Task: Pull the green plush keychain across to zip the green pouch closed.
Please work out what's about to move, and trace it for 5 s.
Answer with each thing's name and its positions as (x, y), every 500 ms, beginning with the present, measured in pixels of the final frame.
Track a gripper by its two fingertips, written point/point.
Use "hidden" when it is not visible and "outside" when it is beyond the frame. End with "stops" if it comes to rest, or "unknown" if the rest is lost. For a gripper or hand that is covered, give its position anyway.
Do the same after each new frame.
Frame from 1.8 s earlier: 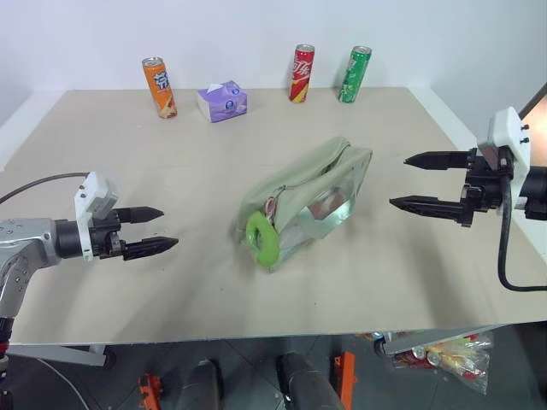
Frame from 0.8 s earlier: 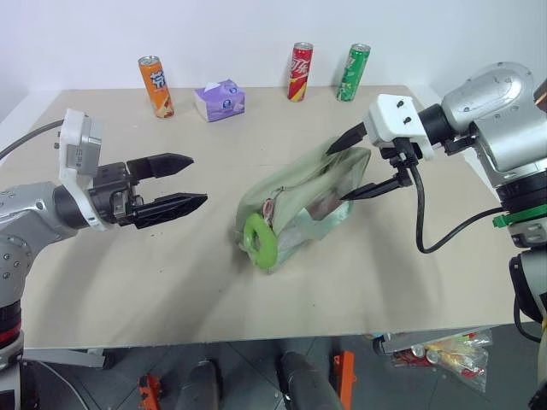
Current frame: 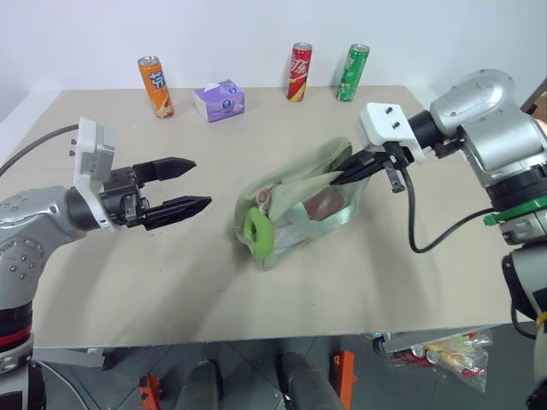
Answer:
green pouch with clear window: (302, 200) (296, 187) (290, 180) (290, 161) (281, 156) (268, 169) (259, 179) (258, 182) stops
green plush keychain: (259, 231) (221, 197) (207, 163) (207, 138) (199, 129) (186, 133) (176, 147) (177, 150) stops
left gripper: (197, 164)/(212, 199) (192, 153)/(211, 185) (191, 147)/(211, 178) (195, 146)/(213, 177) (198, 147)/(215, 178) (197, 147)/(215, 177) (186, 143)/(205, 171) (173, 135)/(192, 160) (144, 167)/(164, 187) (138, 171)/(156, 192) (132, 172)/(151, 191)
right gripper: (334, 171)/(330, 184) (320, 152)/(315, 166) (306, 137)/(301, 153) (303, 118)/(298, 134) (294, 120)/(289, 135) (283, 140)/(277, 154) (277, 154)/(271, 175) (296, 107)/(302, 149) (338, 141)/(331, 178) (329, 154)/(318, 186) (320, 167)/(310, 185)

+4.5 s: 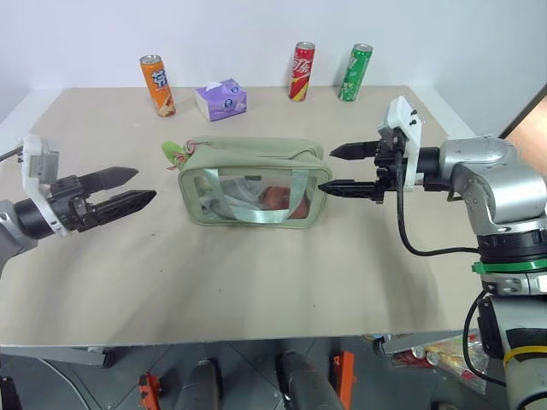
green pouch with clear window: (256, 182) (254, 182) (255, 185) (255, 187) (255, 188) stops
green plush keychain: (174, 154) (174, 154) (178, 151) (181, 150) (182, 149) (185, 147) (183, 145) (189, 135) (229, 134) (254, 143) (257, 112)
left gripper: (138, 171)/(156, 192) (132, 172)/(151, 191) (123, 183)/(143, 195) (146, 172)/(165, 174) (163, 162)/(180, 162) (175, 155)/(189, 154) (178, 151)/(187, 150) (188, 137)/(192, 138) (227, 129)/(229, 133) (259, 133)/(262, 138) (266, 97)/(269, 105)
right gripper: (329, 154)/(318, 186) (320, 167)/(310, 185) (318, 176)/(309, 188) (317, 181)/(308, 192) (317, 183)/(307, 195) (316, 184)/(307, 196) stops

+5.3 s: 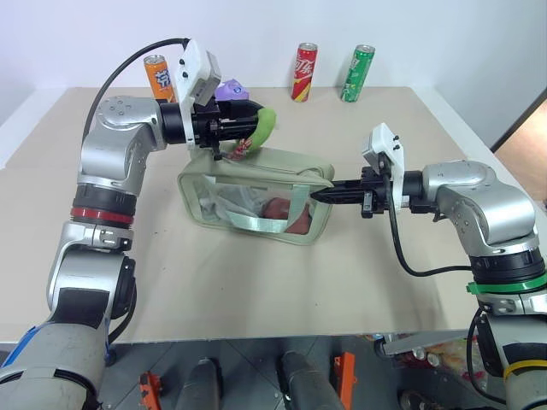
green plush keychain: (262, 130) (251, 144) (228, 156) (220, 164) stops
left gripper: (266, 109)/(268, 122) (240, 110)/(250, 152) (191, 134)/(197, 175) (149, 142)/(162, 177) (168, 174)/(179, 203) (179, 173)/(190, 192) (182, 179)/(189, 185) stops
right gripper: (319, 185)/(309, 196) (318, 185)/(309, 196) (316, 185)/(306, 196) (312, 186)/(303, 196) (311, 186)/(302, 197) (312, 187)/(303, 198) (312, 185)/(303, 198) (321, 159)/(312, 183) (333, 105)/(324, 139) (266, 163)/(263, 201) (246, 136)/(241, 178)

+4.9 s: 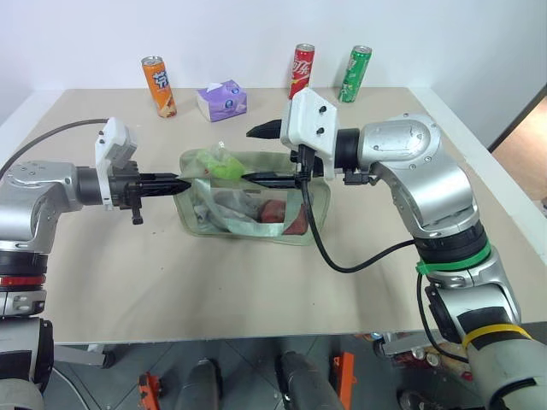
green plush keychain: (221, 165) (218, 167) (215, 169) (214, 166) (209, 159) (227, 151) (279, 139) (303, 161) (326, 183) (341, 203) (343, 198)
right gripper: (246, 134)/(241, 176) (245, 142)/(242, 185) (241, 151)/(242, 193) (222, 142)/(226, 186) (212, 143)/(216, 174) (234, 149)/(235, 160) (290, 137)/(290, 147) (311, 159)/(310, 168) (332, 181)/(331, 188) (341, 202)/(339, 208) (346, 194)/(343, 202)

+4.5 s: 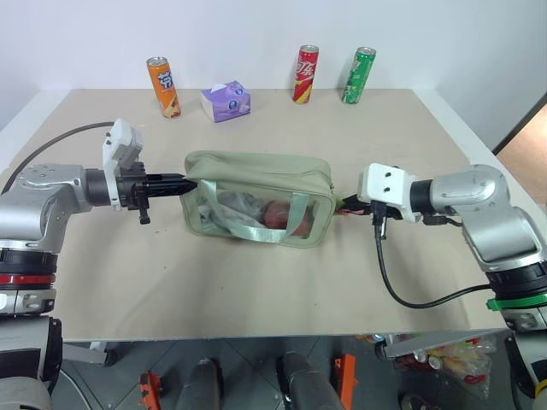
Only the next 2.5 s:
green plush keychain: (341, 203) (343, 198) (345, 193) (353, 192) (347, 204) (340, 216)
left gripper: (190, 179)/(197, 184) (188, 179)/(196, 185) (186, 179)/(194, 185) (184, 180)/(192, 187) (178, 182)/(189, 195) (172, 184)/(185, 203)
right gripper: (341, 202)/(339, 208) (346, 194)/(343, 202) (350, 187)/(347, 196) (364, 183)/(359, 193) (367, 177)/(361, 195) (370, 172)/(363, 197)

